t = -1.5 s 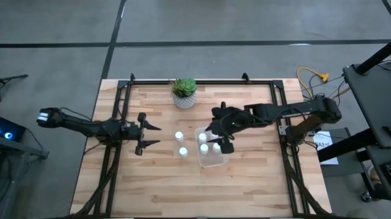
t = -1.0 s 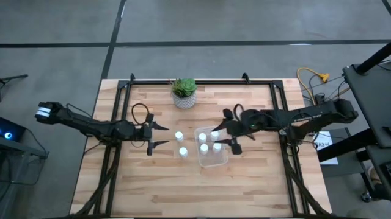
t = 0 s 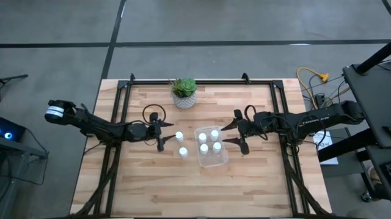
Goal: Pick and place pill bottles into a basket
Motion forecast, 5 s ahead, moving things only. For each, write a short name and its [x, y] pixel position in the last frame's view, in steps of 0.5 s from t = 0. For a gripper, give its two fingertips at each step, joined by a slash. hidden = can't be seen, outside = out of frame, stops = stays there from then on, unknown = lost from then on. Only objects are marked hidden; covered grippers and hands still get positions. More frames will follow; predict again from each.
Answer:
robot's left gripper: [174, 125]/[176, 134] [177, 130]/[178, 139] [177, 130]/[179, 139] [180, 130]/[182, 139] [181, 131]/[182, 139] [181, 131]/[182, 140] [181, 132]/[182, 141] [182, 133]/[183, 142] [183, 134]/[184, 142] [183, 133]/[184, 141] [181, 127]/[182, 136]

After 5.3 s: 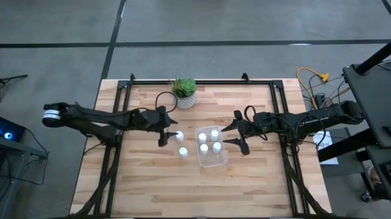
white pill bottle: [180, 137] [180, 137] [180, 137] [180, 137] [180, 137] [180, 135] [188, 137] [197, 143] [206, 149] [208, 152] [207, 155]
robot's left gripper: [178, 123]/[179, 132] [182, 130]/[181, 139] [183, 130]/[182, 139] [181, 130]/[181, 139] [181, 131]/[181, 139] [180, 131]/[180, 136] [188, 130]/[188, 136] [197, 140]/[195, 145] [206, 144]/[204, 150] [210, 147]/[207, 153] [210, 151]/[208, 157]
robot's right gripper: [222, 141]/[221, 132] [223, 141]/[221, 132] [223, 141]/[222, 132] [223, 142]/[222, 133] [223, 142]/[222, 133] [223, 142]/[222, 133] [223, 141]/[222, 132] [224, 136]/[224, 127] [229, 133]/[229, 124] [235, 132]/[235, 123] [235, 132]/[235, 123]

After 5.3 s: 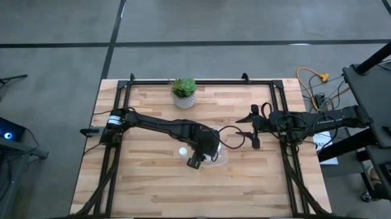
robot's left gripper: [209, 152]/[207, 158] [207, 154]/[205, 160] [208, 155]/[205, 160] [209, 154]/[206, 160] [208, 155]/[204, 163] [209, 154]/[206, 162] [200, 146]/[197, 155] [193, 143]/[191, 152] [192, 139]/[191, 148] [186, 141]/[185, 150] [184, 145]/[184, 154]

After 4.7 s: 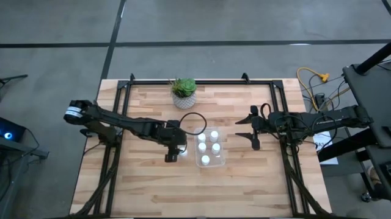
white pill bottle: [183, 153] [184, 153] [184, 153] [186, 153] [197, 153] [208, 154] [215, 154] [216, 155] [216, 156] [217, 158] [217, 159]
robot's left gripper: [184, 141]/[184, 150] [184, 146]/[184, 155] [187, 149]/[186, 156] [189, 149]/[188, 155] [202, 147]/[200, 153] [215, 149]/[213, 155] [218, 148]/[215, 154] [218, 150]/[215, 155] [219, 152]/[216, 158] [220, 154]/[217, 159] [220, 155]/[217, 161]
robot's right gripper: [235, 133]/[235, 124] [235, 133]/[235, 124] [235, 133]/[235, 124] [235, 133]/[235, 124] [235, 133]/[235, 124] [238, 132]/[238, 123] [244, 140]/[243, 135] [245, 141]/[245, 141] stops

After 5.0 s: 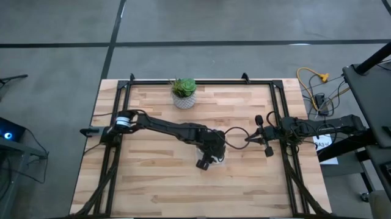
robot's left gripper: [220, 155]/[217, 161] [220, 156]/[218, 161] [221, 153]/[218, 158] [222, 154]/[219, 159] [220, 156]/[218, 161] [222, 153]/[218, 163] [228, 151]/[223, 159] [208, 149]/[208, 150] [178, 139]/[178, 139] [163, 134]/[163, 134] [158, 136]/[158, 136]
robot's right gripper: [245, 140]/[245, 140] [245, 140]/[245, 140] [245, 140]/[245, 140] [245, 140]/[245, 140] [245, 140]/[245, 140] [245, 140]/[245, 140] [245, 140]/[245, 140] [248, 138]/[248, 138] [247, 130]/[247, 130] stops

